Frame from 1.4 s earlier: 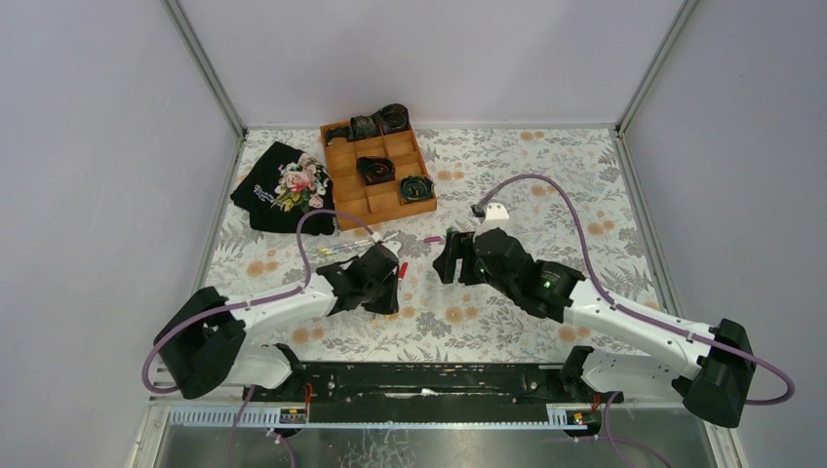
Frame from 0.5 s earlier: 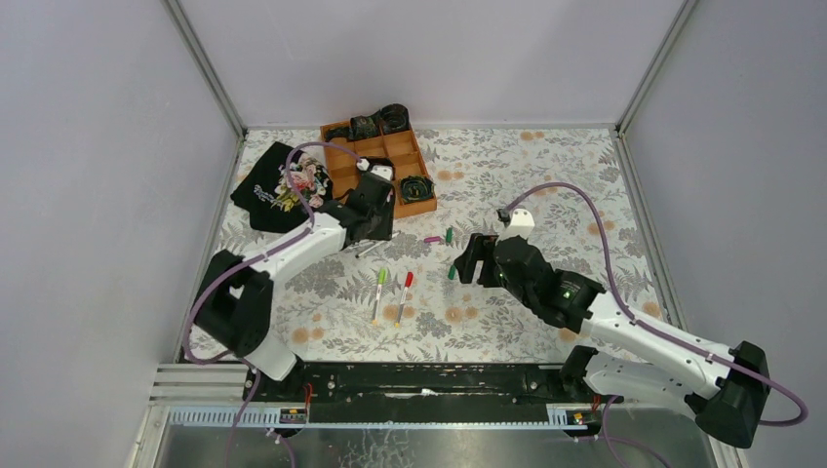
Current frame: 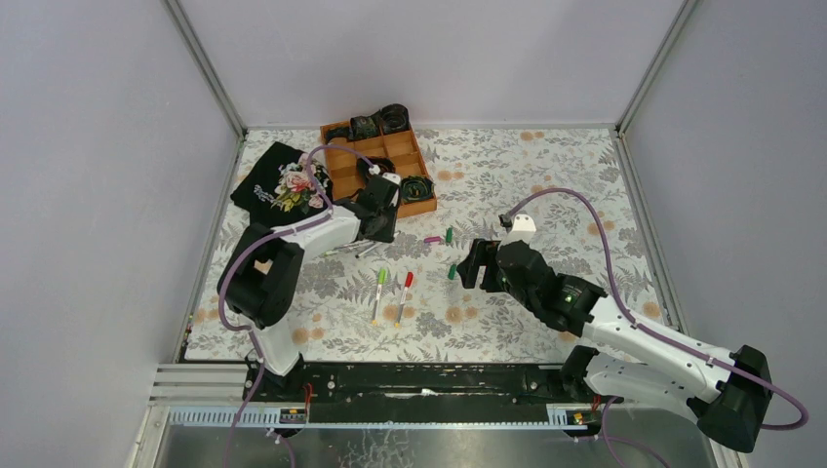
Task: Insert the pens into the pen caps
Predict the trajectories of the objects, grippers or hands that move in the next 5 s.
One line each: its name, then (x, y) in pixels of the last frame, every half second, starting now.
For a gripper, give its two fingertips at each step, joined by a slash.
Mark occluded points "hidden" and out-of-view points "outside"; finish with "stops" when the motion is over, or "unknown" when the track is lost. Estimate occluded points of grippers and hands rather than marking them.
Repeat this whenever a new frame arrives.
white pen with green tip: (376, 246) (387, 250) (397, 254) (406, 259) (410, 267) (405, 262) (385, 236) (368, 218) (358, 211) stops
robot's left gripper: (379, 233)/(386, 235) (383, 238)/(387, 239) (387, 244)/(389, 244) (415, 248)/(416, 248) (421, 252)/(422, 252) (419, 253)/(424, 256) (417, 255)/(418, 255) (367, 199)/(368, 200) (360, 204)/(361, 204) stops
robot's right gripper: (459, 266)/(488, 265) (459, 267)/(487, 267) (457, 267)/(486, 268) (438, 240)/(463, 244) (418, 238)/(435, 241) (421, 239)/(421, 239) (417, 236)/(425, 238) (442, 255)/(461, 254) (446, 273)/(459, 271) (449, 274)/(461, 272) (454, 273)/(466, 271)

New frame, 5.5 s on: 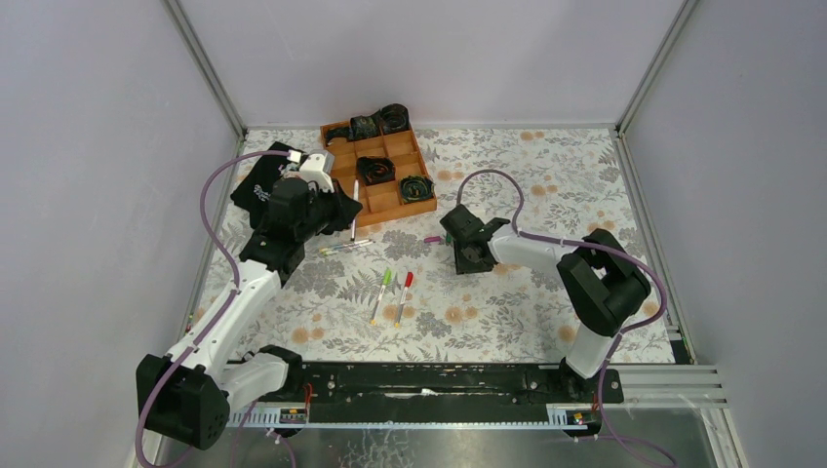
white pen with green tip: (354, 211) (354, 211) (354, 211) (354, 210) (353, 209) (353, 210) (365, 219) (391, 233) (398, 236) stops
green pen cap: hidden (456, 259) (455, 255) (455, 255) (455, 255) (455, 254) (452, 244) (435, 205) (413, 193) stops
robot's left gripper: (358, 203)/(359, 203) (357, 204)/(359, 204) (357, 204)/(359, 204) (356, 202)/(357, 202) (356, 202)/(357, 202) (356, 202)/(357, 202) (373, 214)/(374, 214) (400, 228)/(401, 228) (405, 230)/(406, 231) stops
robot's right gripper: (465, 269)/(477, 268) (466, 258)/(477, 257) (459, 251)/(470, 250) (450, 239)/(459, 239) (453, 249)/(460, 249) (452, 248)/(459, 248) (456, 241)/(456, 241) (436, 192)/(436, 192) (414, 181)/(414, 181) stops

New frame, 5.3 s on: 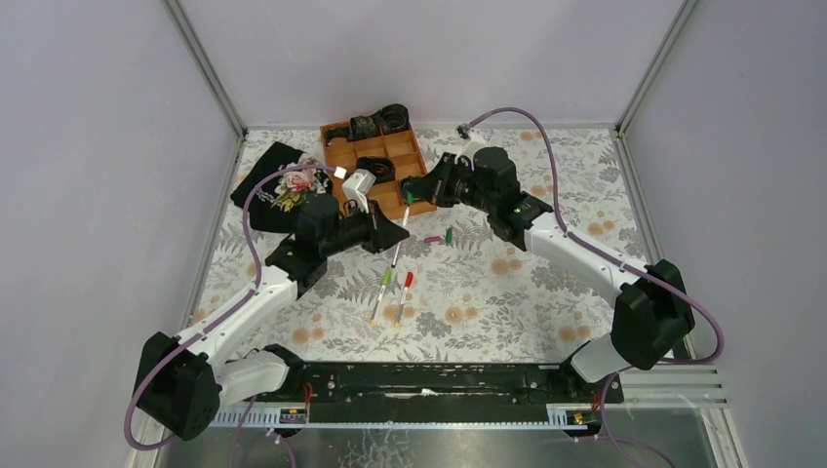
white pen with green tip: (401, 235) (402, 239) (400, 240) (398, 241) (394, 241) (397, 239) (398, 248) (395, 261) (391, 273) (388, 279) (390, 259)
green pen cap: (408, 198) (410, 204) (407, 208) (404, 212) (401, 212) (403, 211) (407, 220) (404, 234) (399, 247) (396, 253) (399, 230)
robot's left gripper: (407, 230)/(408, 231) (408, 233)/(408, 233) (407, 232)/(408, 233) (404, 234)/(405, 234) (401, 232)/(402, 232) (406, 226)/(406, 226) (407, 228)/(407, 228) (405, 248)/(406, 249) (401, 259)/(402, 259) (398, 264)/(398, 265) (401, 255)/(401, 255)
robot's right gripper: (411, 186)/(411, 186) (413, 191)/(413, 191) (406, 198)/(406, 198) (404, 207)/(404, 207) (393, 229)/(407, 229) (403, 198)/(416, 196) (399, 204)/(399, 204) (397, 228)/(398, 228) (392, 241)/(394, 241) (388, 248)/(390, 247) (394, 260)/(406, 254)

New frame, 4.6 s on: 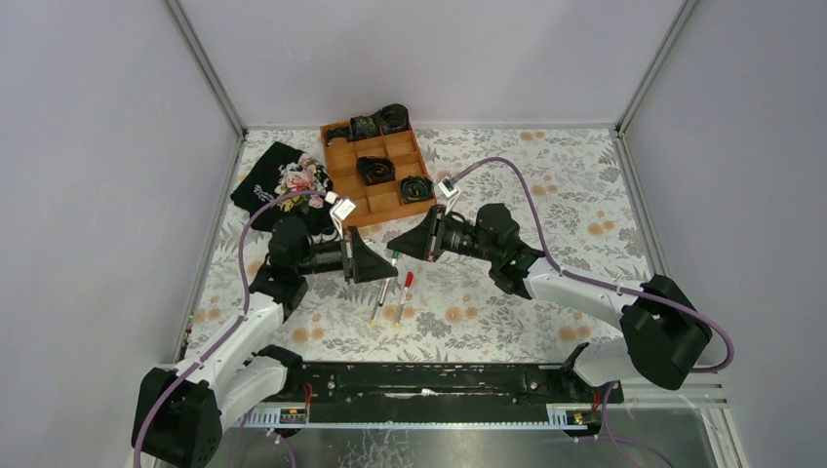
white pen with green tip: (388, 279) (390, 256) (389, 295) (389, 311) stops
green pen cap: (395, 253) (399, 226) (397, 270) (397, 288) stops
white pen with magenta tip: hidden hidden (348, 247) (348, 247) (348, 247) (348, 247) (348, 247) (350, 243) (357, 246) (365, 251) (386, 263)
robot's left gripper: (398, 265)/(398, 265) (400, 249)/(401, 249) (397, 294)/(398, 294) (387, 295)/(399, 296) (352, 236)/(361, 235) (335, 238)/(342, 239) (332, 243)/(338, 244) (332, 242)/(338, 243) (338, 242)/(344, 242) (352, 247)/(354, 247) (387, 258)/(388, 258)
robot's right gripper: (388, 248)/(389, 248) (395, 267)/(410, 259) (435, 254)/(462, 250) (444, 260)/(470, 258) (451, 260)/(478, 258) (456, 268)/(483, 266) stops

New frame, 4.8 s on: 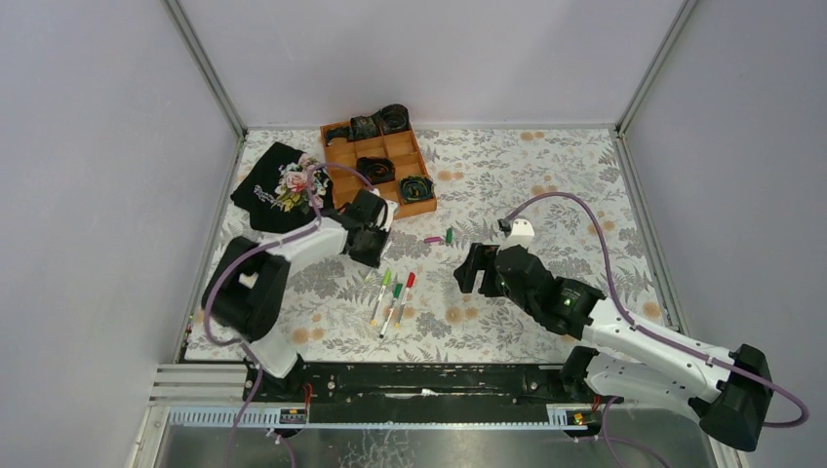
white pen with magenta tip: (377, 260) (404, 271) (426, 278) (420, 277) (365, 215) (358, 211) (353, 208) (348, 206) (349, 207) (355, 211) (377, 223)
magenta pen cap: (433, 239) (433, 239) (433, 239) (433, 239) (433, 239) hidden hidden hidden (429, 237) (429, 235) (421, 205)
robot's left gripper: (374, 262)/(375, 263) (418, 273)/(419, 274) (428, 280)/(429, 281) (431, 280)/(432, 280) (375, 219)/(376, 220) (354, 207)/(356, 208) (354, 209)/(356, 209) (354, 209)/(356, 209) (353, 208)/(355, 208) (364, 216)/(365, 216) (390, 228)/(391, 228)
robot's right gripper: (456, 270)/(486, 270) (435, 258)/(457, 262) (429, 258)/(429, 258) (424, 256)/(425, 257) (435, 240)/(452, 238) (418, 238)/(438, 233) (417, 249)/(438, 246) (415, 237)/(435, 233) (423, 232)/(431, 230) (433, 240)/(433, 240) (419, 193)/(419, 193)

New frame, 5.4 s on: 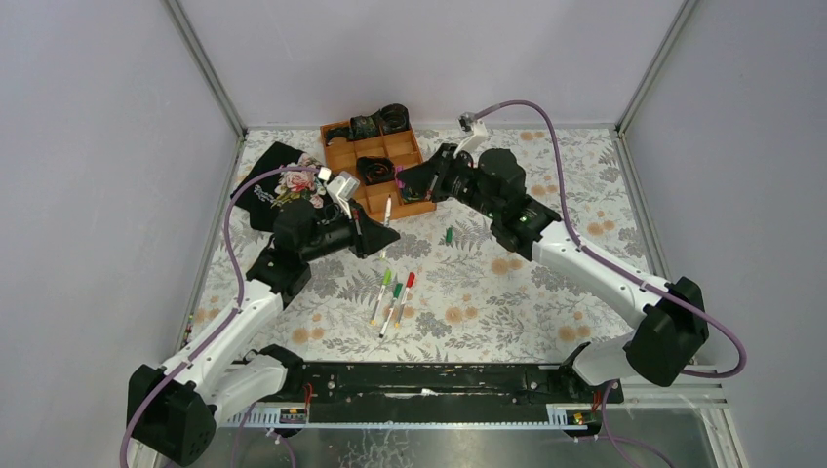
magenta pen cap: (398, 178) (391, 180) (390, 182) (390, 185) (392, 186) (390, 182) (390, 180) (390, 183) (390, 185) (388, 191) (388, 197)
robot's right gripper: (401, 173)/(401, 173) (392, 177)/(392, 177) (390, 177)/(390, 177) (392, 183)/(392, 183) (394, 184)/(394, 184) (391, 177)/(391, 177) (391, 176)/(391, 176) (391, 180)/(391, 180) (391, 181)/(391, 181) (388, 184)/(388, 184) (390, 199)/(390, 199)

